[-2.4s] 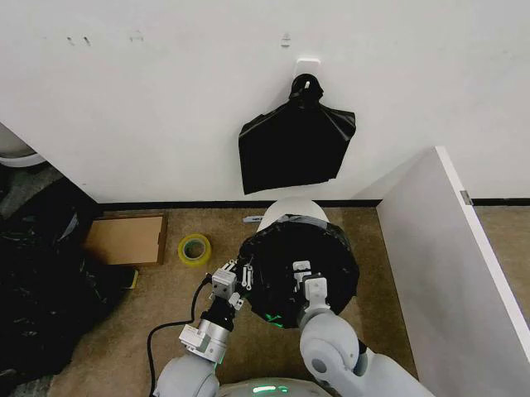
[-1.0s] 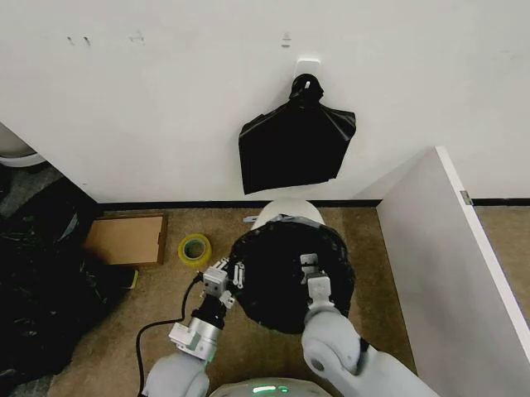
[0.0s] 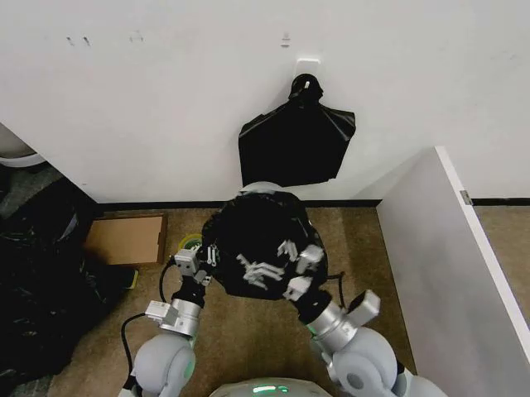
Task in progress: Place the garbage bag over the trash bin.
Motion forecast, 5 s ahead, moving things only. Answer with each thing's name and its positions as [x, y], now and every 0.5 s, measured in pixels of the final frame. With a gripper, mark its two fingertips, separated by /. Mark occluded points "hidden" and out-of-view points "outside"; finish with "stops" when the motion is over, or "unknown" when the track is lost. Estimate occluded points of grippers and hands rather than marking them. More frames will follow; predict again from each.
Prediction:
white trash bin: [264, 240] [251, 232] [245, 223] [244, 221] [244, 219] [245, 217] [246, 217] [248, 216] [249, 220] [248, 240] [247, 258]
black garbage bag: [264, 245] [250, 232] [243, 222] [240, 221] [238, 218] [237, 217] [236, 217] [240, 218] [245, 221] [245, 242] [242, 266]
robot's left gripper: [217, 225]/[217, 225] [209, 222]/[209, 222] [208, 221]/[208, 221] [205, 223]/[206, 223] [207, 221]/[207, 221] [206, 220]/[206, 220] [206, 221]/[206, 220] [209, 221]/[209, 221] [213, 227]/[213, 227] [214, 232]/[214, 232] [210, 233]/[210, 233]
robot's right gripper: [259, 227]/[234, 242] [327, 210]/[297, 208] [307, 232]/[293, 227] [278, 261]/[255, 282] [286, 255]/[259, 272] [279, 259]/[262, 271] [270, 271]/[270, 271] [281, 263]/[281, 263] [310, 237]/[304, 240] [348, 222]/[323, 224] [320, 222]/[295, 228]

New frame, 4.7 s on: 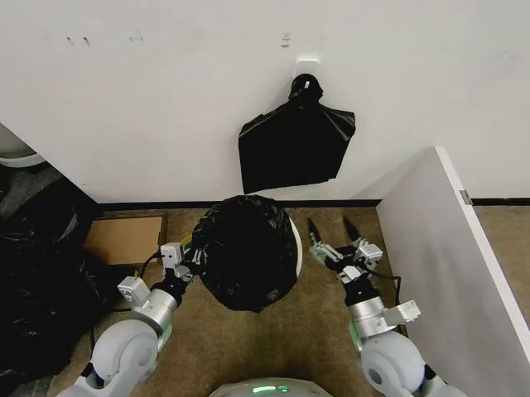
white trash bin: [248, 252] [245, 261] [238, 260] [238, 258] [239, 256] [239, 253] [238, 252] [238, 252] [240, 252] [240, 249] [237, 246]
black garbage bag: [244, 253] [239, 271] [229, 278] [230, 276] [230, 274] [230, 270] [229, 270] [229, 270] [230, 270] [228, 268] [223, 263]
robot's left gripper: [211, 235]/[212, 235] [208, 240]/[209, 240] [197, 249]/[197, 249] [198, 245]/[198, 245] [197, 244]/[198, 244] [196, 241]/[197, 241] [196, 241]/[196, 241] [195, 240]/[195, 241] [194, 239]/[194, 239] [194, 239]/[195, 239] [189, 232]/[189, 232]
robot's right gripper: [348, 218]/[318, 219] [314, 220]/[290, 228] [301, 249]/[271, 255] [285, 258]/[260, 261] [276, 255]/[265, 256] [272, 254]/[271, 254] [271, 250]/[267, 250] [267, 254]/[259, 254] [266, 252]/[266, 252] [274, 245]/[274, 245] [285, 237]/[285, 237]

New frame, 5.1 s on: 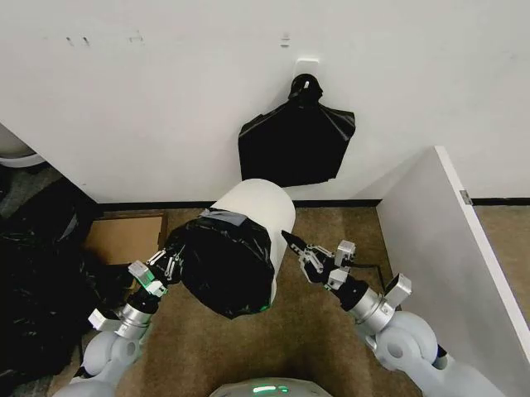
white trash bin: [237, 245] [227, 235] [227, 232] [228, 231] [230, 228] [229, 231] [226, 228] [228, 228] [228, 228] [229, 226] [231, 223]
black garbage bag: [222, 262] [218, 245] [218, 240] [218, 239] [219, 237] [219, 240] [215, 237] [218, 237] [218, 236] [219, 234] [224, 231]
robot's left gripper: [188, 231]/[188, 231] [183, 225]/[183, 225] [184, 223]/[184, 223] [184, 221]/[184, 222] [185, 220]/[185, 220] [185, 222]/[185, 222] [182, 221]/[182, 221] [183, 221]/[184, 221] stops
robot's right gripper: [287, 234]/[287, 234] [286, 256]/[275, 268] [281, 267]/[263, 290] [274, 271]/[268, 279] [270, 275]/[269, 275] [289, 259]/[288, 259] [284, 267]/[282, 269] [284, 265]/[266, 284] [277, 270]/[269, 278] [279, 268]/[279, 268] [287, 265]/[287, 265]

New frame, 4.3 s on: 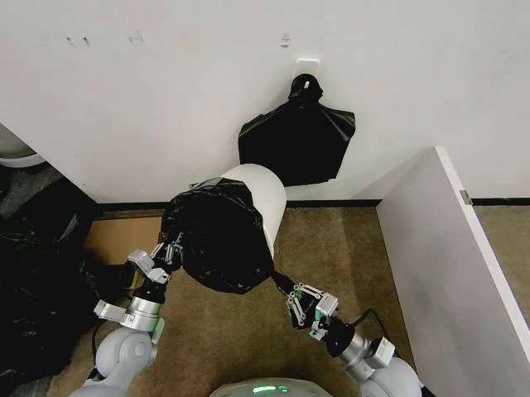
white trash bin: [228, 227] [230, 224] [232, 221] [236, 221] [240, 222] [243, 220] [243, 220] [245, 220] [245, 235] [245, 255] [244, 274]
black garbage bag: [218, 235] [222, 232] [226, 229] [231, 226] [237, 224] [239, 222] [239, 222] [240, 222] [241, 238] [242, 257] [243, 276]
robot's left gripper: [184, 221]/[184, 221] [186, 221]/[186, 222] [187, 217]/[187, 217] [191, 215]/[192, 215] [198, 218]/[198, 218] [200, 217]/[200, 217] [200, 216]/[200, 216] [202, 215]/[202, 215] [199, 217]/[200, 217] [202, 246]/[202, 246] [210, 272]/[210, 272]
robot's right gripper: [274, 274]/[274, 274] [287, 262]/[287, 262] [288, 268]/[286, 269] [275, 282]/[259, 301] [276, 278]/[245, 307] [260, 280]/[241, 296] [256, 285]/[255, 286] [263, 283]/[263, 283] [292, 269]/[291, 270] [347, 236]/[323, 239] [329, 234]/[283, 253]

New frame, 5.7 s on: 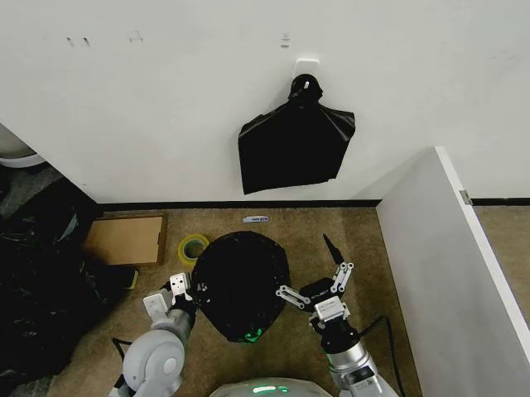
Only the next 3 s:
robot's left gripper: [205, 277]/[206, 277] [196, 273]/[213, 268] [192, 279]/[221, 271] [186, 254]/[220, 260] [119, 211]/[166, 210] [57, 202]/[109, 199] [55, 219]/[110, 210]
robot's right gripper: [323, 238]/[279, 256] [323, 239]/[279, 257] [321, 240]/[278, 258] [321, 239]/[279, 257] [363, 212]/[319, 223] [449, 205]/[398, 207] [445, 204]/[392, 208]

